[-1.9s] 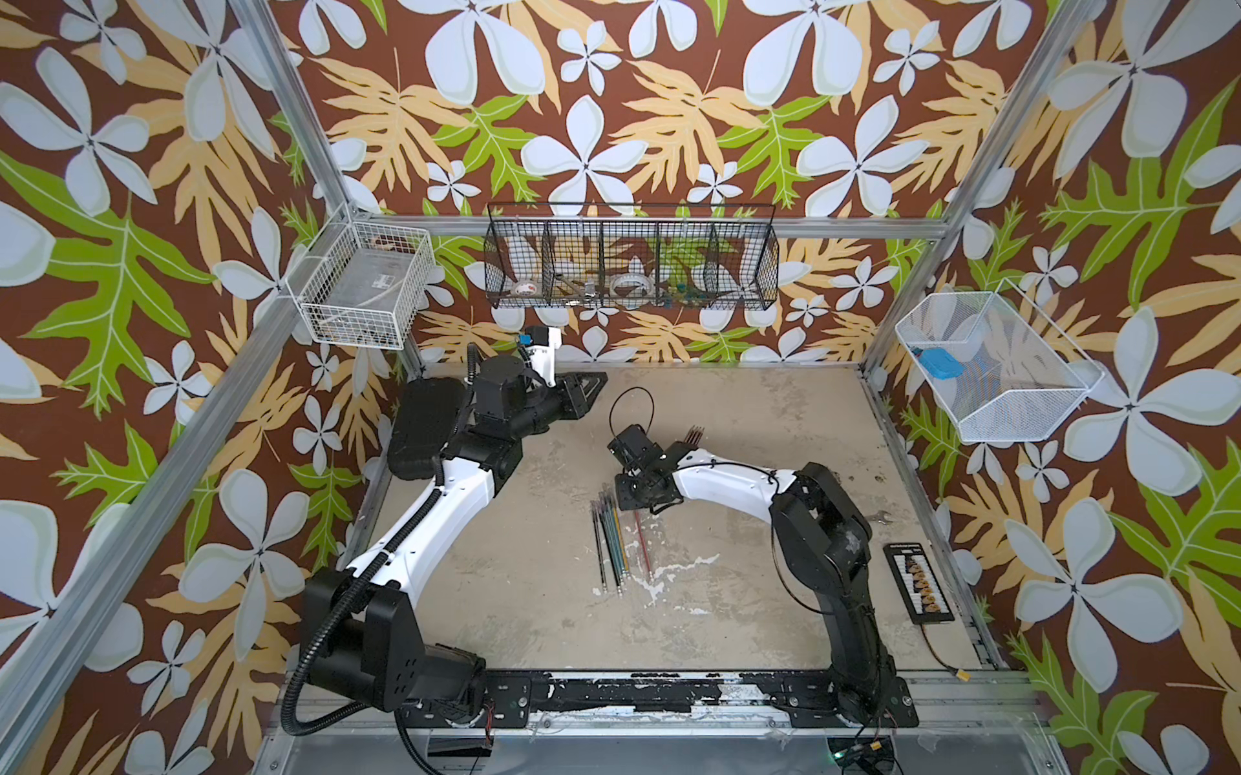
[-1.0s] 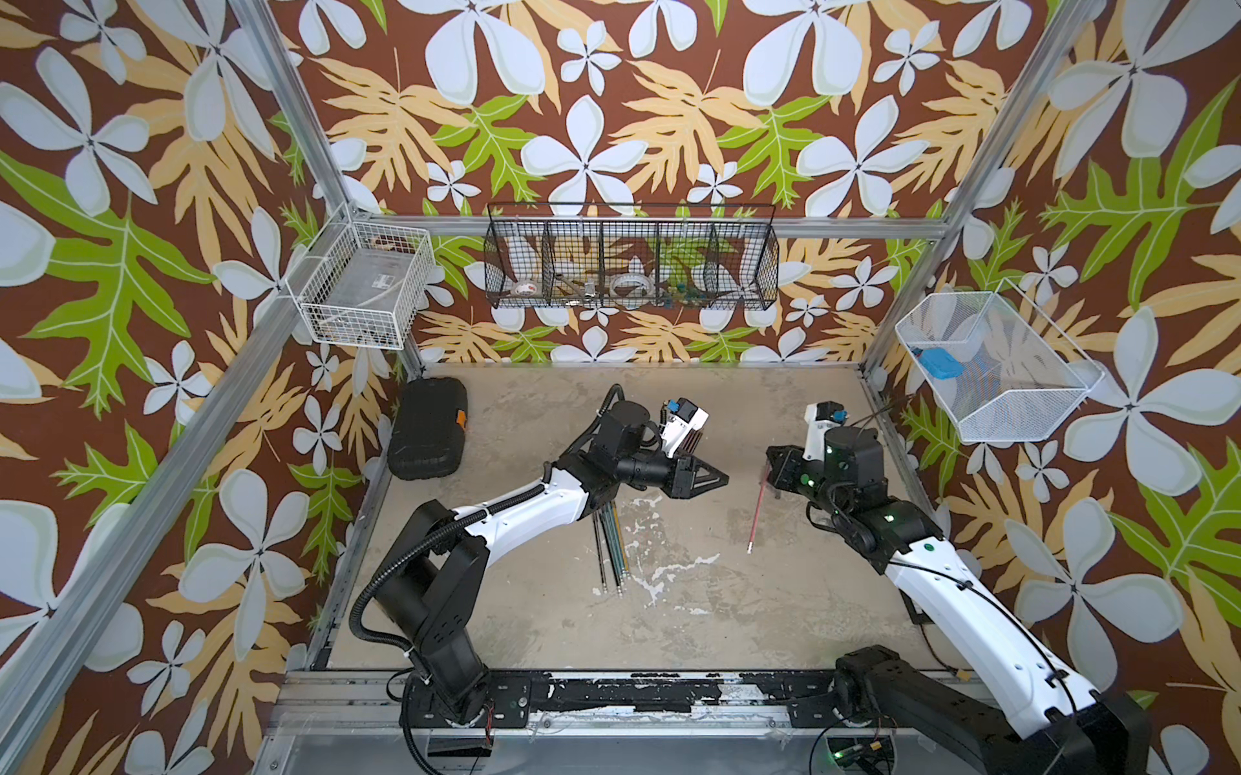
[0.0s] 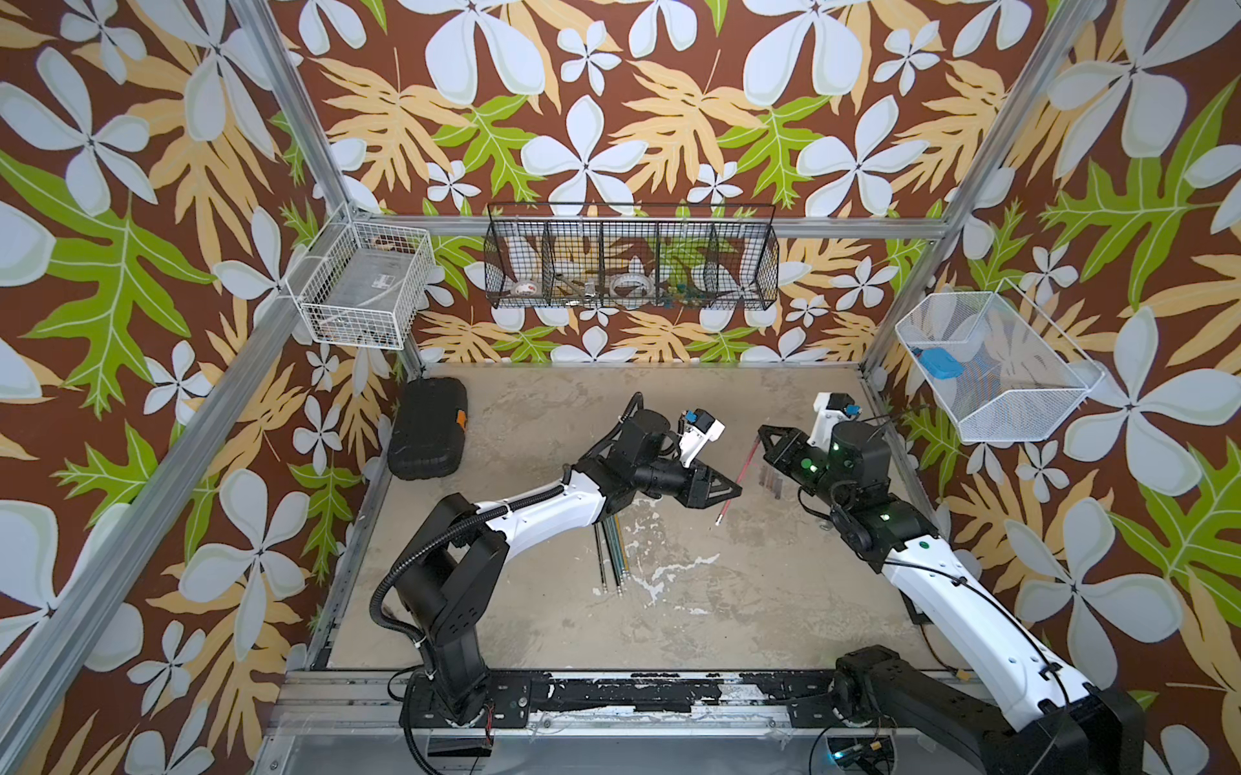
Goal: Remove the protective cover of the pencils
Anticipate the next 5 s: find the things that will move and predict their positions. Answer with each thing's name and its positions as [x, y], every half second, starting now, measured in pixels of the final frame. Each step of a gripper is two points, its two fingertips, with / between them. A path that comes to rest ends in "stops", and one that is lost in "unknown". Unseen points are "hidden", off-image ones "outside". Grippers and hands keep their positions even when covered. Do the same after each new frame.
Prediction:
clear pinkish pencil cap: [758, 438] [757, 428] [754, 431] [762, 448] [763, 448] [764, 448] [765, 446] [770, 441] [784, 436] [810, 438] [799, 486]
robot's right gripper: [762, 429]/[762, 430] [761, 417]/[767, 421] [765, 431]/[776, 439] [764, 442]/[772, 448] [764, 436]/[770, 441] [763, 441]/[767, 445] [763, 439]/[765, 442] [767, 435]/[768, 436] [785, 425]/[786, 426] [809, 434]/[810, 435] [802, 486]/[803, 488]

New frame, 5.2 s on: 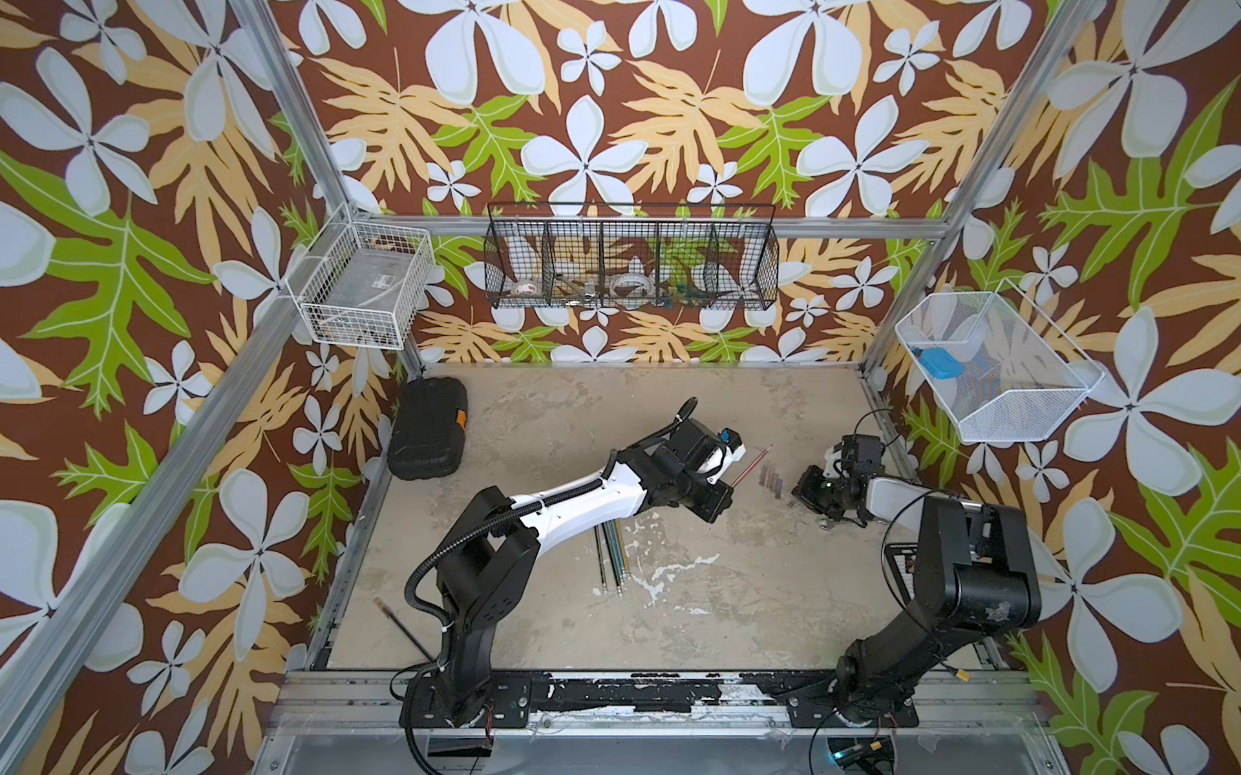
red pencil: [737, 482] [737, 482] [714, 469] [675, 446] [654, 436] [654, 436] [668, 445] [675, 453] stops
robot's left gripper: [728, 503]/[731, 505] [727, 504]/[730, 505] [717, 497]/[720, 499] [667, 466]/[670, 467] [649, 449]/[652, 450] [649, 451]/[652, 452] [661, 459]/[669, 461] [660, 455]/[670, 458] [660, 429]/[671, 432] [673, 414]/[683, 417] [656, 403]/[667, 405]
robot's right gripper: [795, 492]/[797, 493] [783, 487]/[790, 492] [786, 479]/[793, 484] [797, 495]/[805, 498] [807, 497]/[815, 500] [806, 498]/[814, 501] [808, 498]/[816, 501] [807, 499]/[815, 502] [802, 505]/[810, 508] [761, 515]/[768, 517] [672, 541]/[680, 539]

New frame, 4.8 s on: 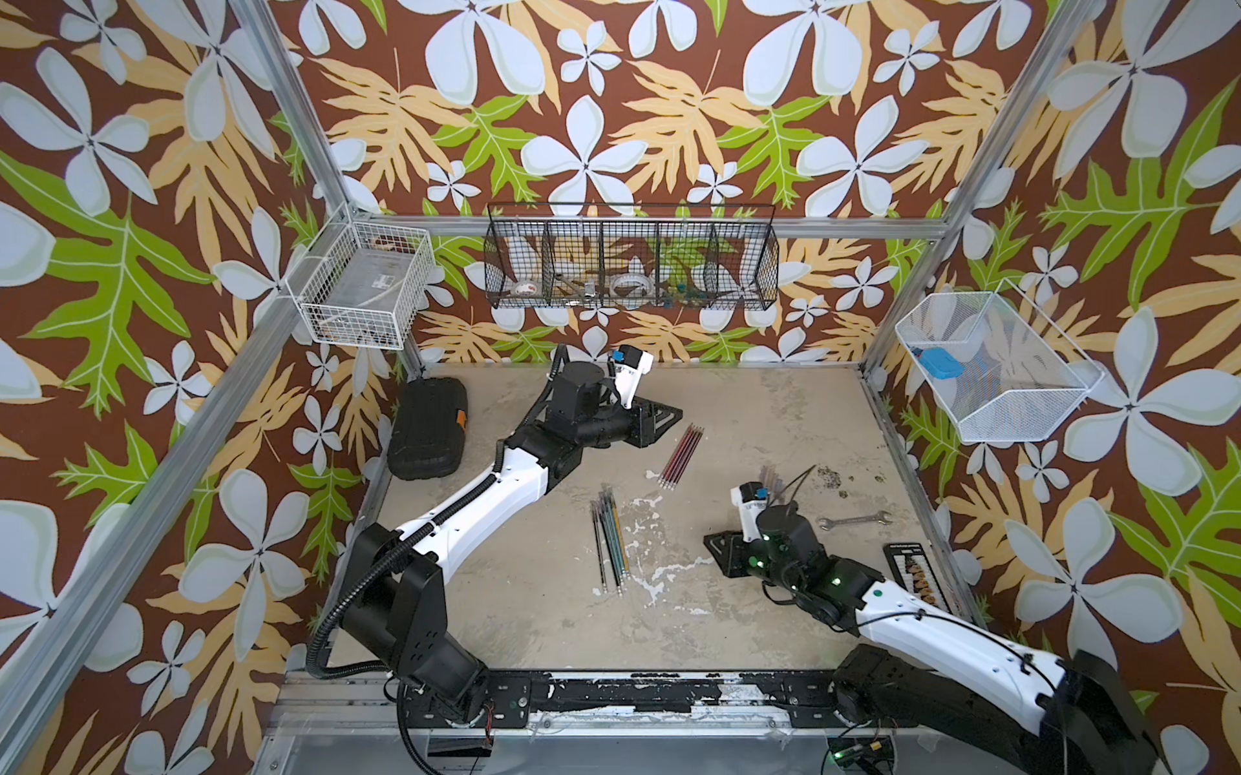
yellow pencil: [620, 535] [620, 535] [622, 535] [625, 537] [629, 538] [666, 539] [725, 540] [765, 542] [773, 527] [779, 513] [771, 499]
clear pencil cap: [611, 492] [611, 492] hidden hidden hidden hidden hidden hidden hidden [817, 464] [811, 453]
robot's left gripper: [670, 409]/[681, 413] [634, 388]/[645, 389] [607, 377]/[617, 377] [606, 377]/[616, 376] [606, 376]/[616, 375] [607, 376]/[617, 375] [635, 393]/[645, 392] [745, 483]/[755, 489] [767, 515]/[779, 526] [768, 522]/[779, 531] [767, 509]/[770, 512]
robot's right gripper: [706, 539]/[714, 538] [623, 513]/[632, 511] [604, 491]/[612, 489] [608, 496]/[616, 494] [616, 497]/[622, 496] [618, 495]/[619, 495] [686, 465]/[688, 465] [800, 479]/[802, 479] [828, 472]/[829, 472] [816, 462]/[817, 462] [808, 445]/[836, 462]

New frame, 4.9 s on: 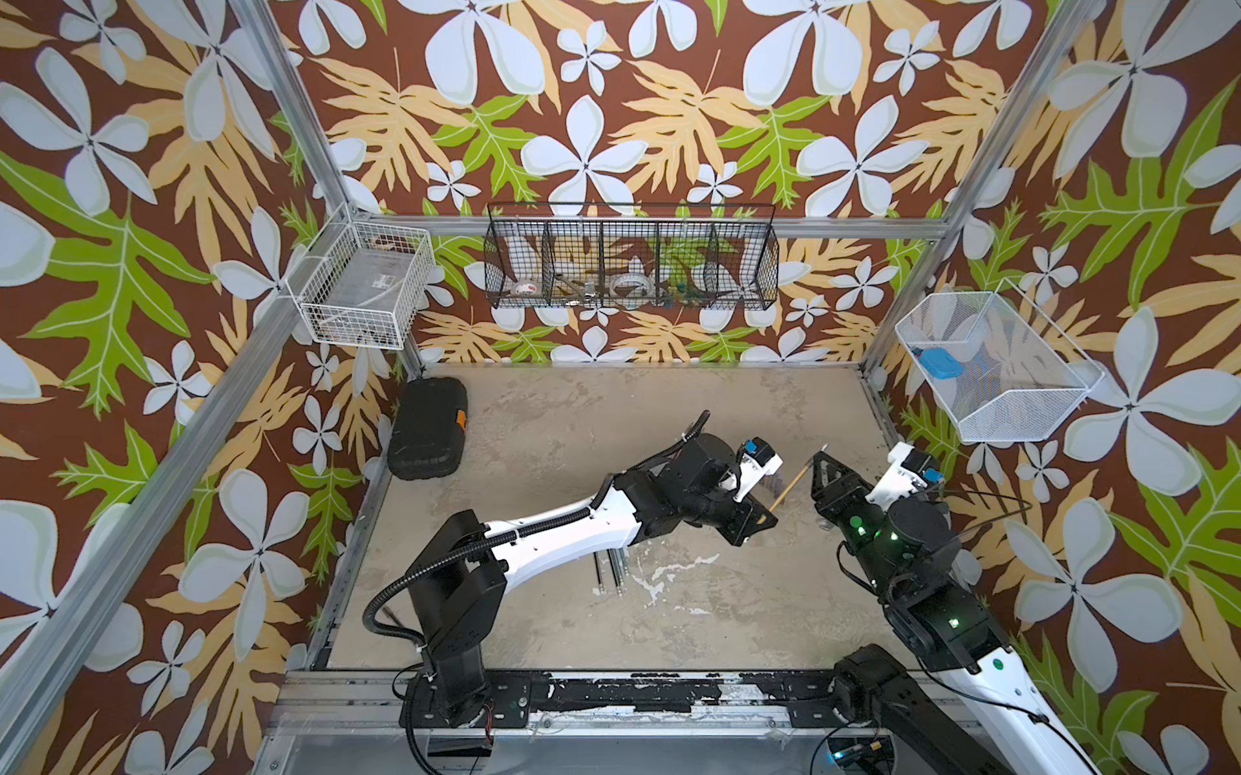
yellow pencil: [778, 502] [747, 490] [731, 514] [739, 515] [739, 515] [739, 515] [740, 511] [729, 500] [720, 489] stops
clear pencil cap: [818, 453] [781, 453] [766, 479] [776, 482] [776, 482] [776, 482] [778, 476] [796, 456] [809, 471] [798, 490] [790, 489]
robot's left gripper: [772, 520]/[775, 522] [737, 506]/[741, 508] [721, 531]/[724, 534] [723, 536]/[726, 539] [724, 537]/[726, 540] [724, 537]/[726, 540] [723, 535]/[726, 537] [713, 519]/[716, 522] [706, 508]/[709, 511] stops
robot's right gripper: [817, 454]/[827, 462] [803, 450]/[835, 462] [795, 495]/[805, 501] [790, 486]/[796, 492] [778, 482]/[783, 488] [772, 477]/[774, 480] [774, 473]/[774, 474] [798, 448]/[798, 449] [813, 477]/[814, 478] [800, 491]/[801, 492] [791, 486]/[798, 492]

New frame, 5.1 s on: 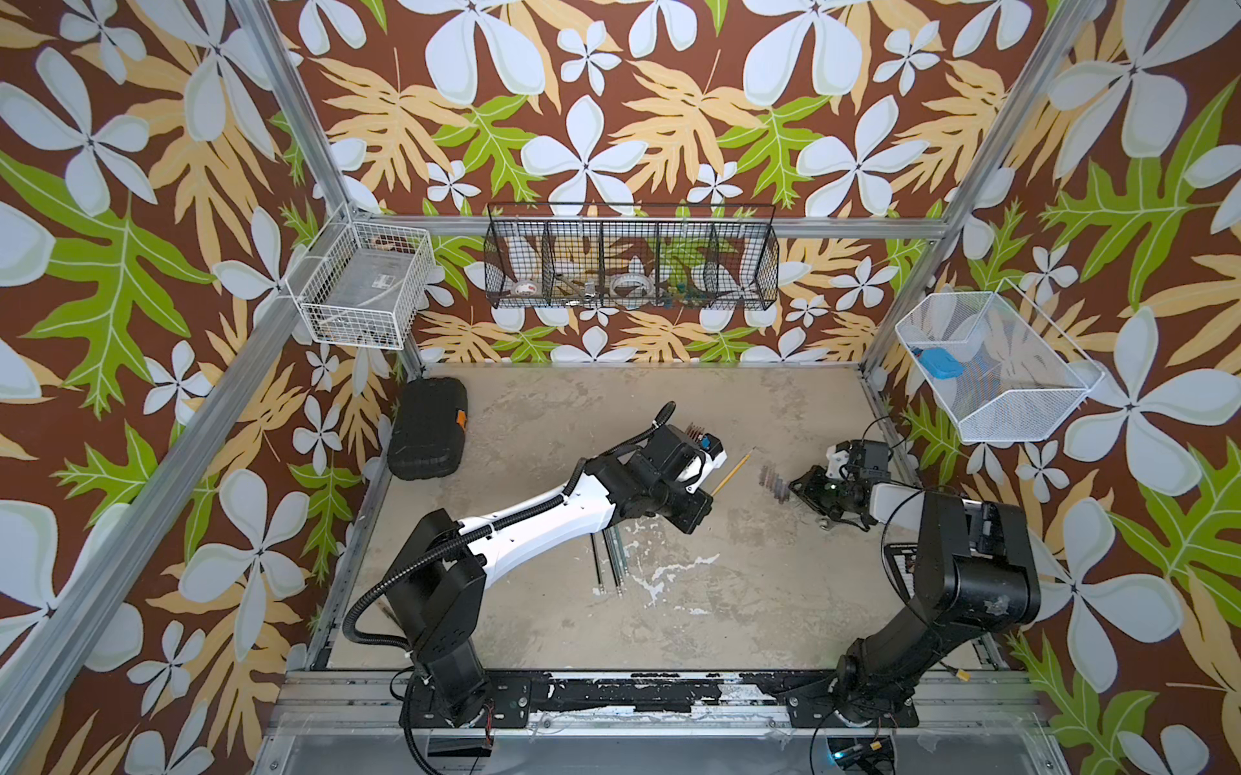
yellow pencil: [719, 486] [694, 473] [671, 450] stops
robot's left gripper: [706, 508]/[709, 511] [687, 497]/[690, 499] [660, 458]/[663, 459] [653, 459]/[656, 461] [658, 455]/[668, 459] [663, 441]/[673, 444] [638, 381]/[653, 386] [594, 358]/[606, 359] stops
robot's right gripper: [790, 486]/[798, 492] [790, 479]/[797, 485] [803, 488]/[811, 492] [800, 500]/[809, 504] [801, 501]/[809, 505] [791, 508]/[798, 511] [651, 498]/[660, 497] [598, 478]/[609, 476] [607, 486]/[617, 483] stops

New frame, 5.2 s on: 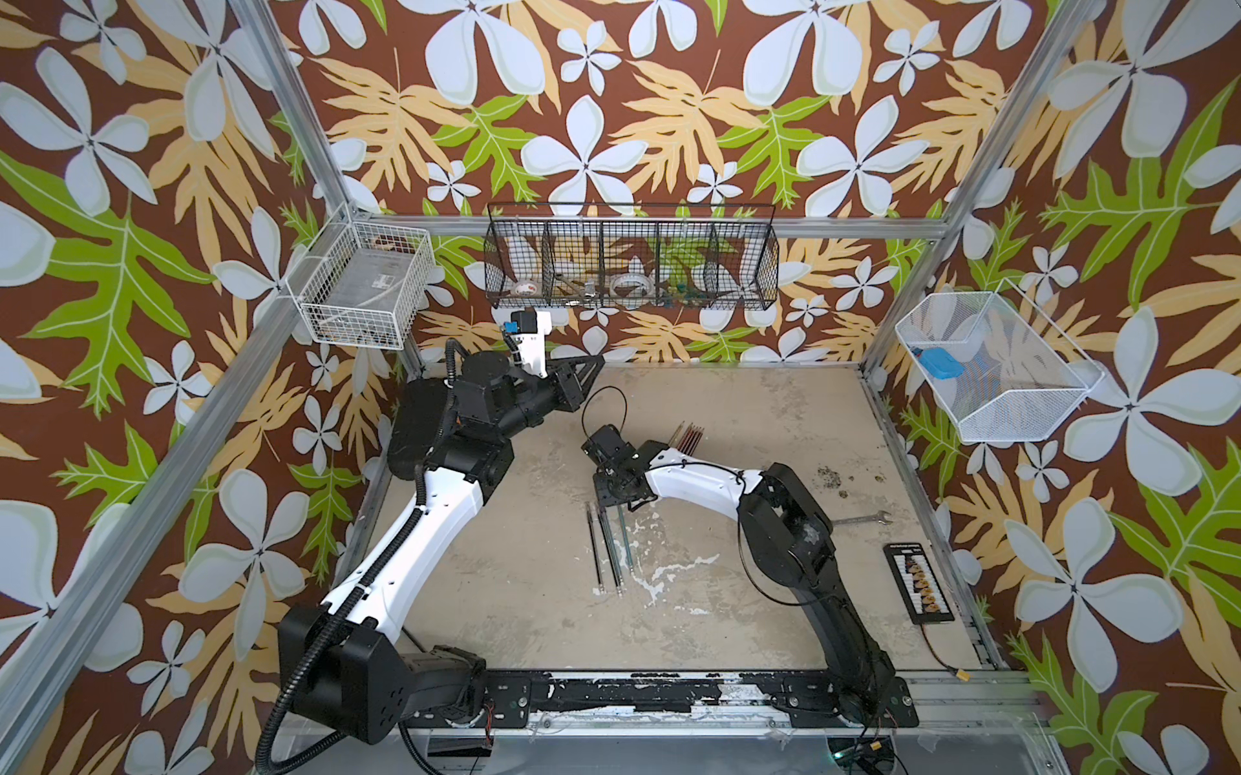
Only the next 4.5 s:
gray pencil: [626, 535] [650, 535] [732, 523] [767, 506] [762, 497] [757, 489] [752, 488] stops
robot's left gripper: [592, 358]/[601, 358] [593, 363]/[603, 363] [694, 437]/[705, 440] [744, 500]/[757, 508] [747, 504]/[760, 513] [755, 510]/[758, 512] [750, 503]/[752, 505] [740, 516]/[743, 518] stops
robot's right gripper: [609, 492]/[618, 489] [623, 489]/[624, 489] [745, 466]/[747, 466] [791, 450]/[793, 451] [786, 445]/[787, 445] [789, 435]/[790, 435] [777, 438]/[803, 450] [771, 461]/[784, 467] [775, 450]/[782, 455] [780, 447]/[784, 450]

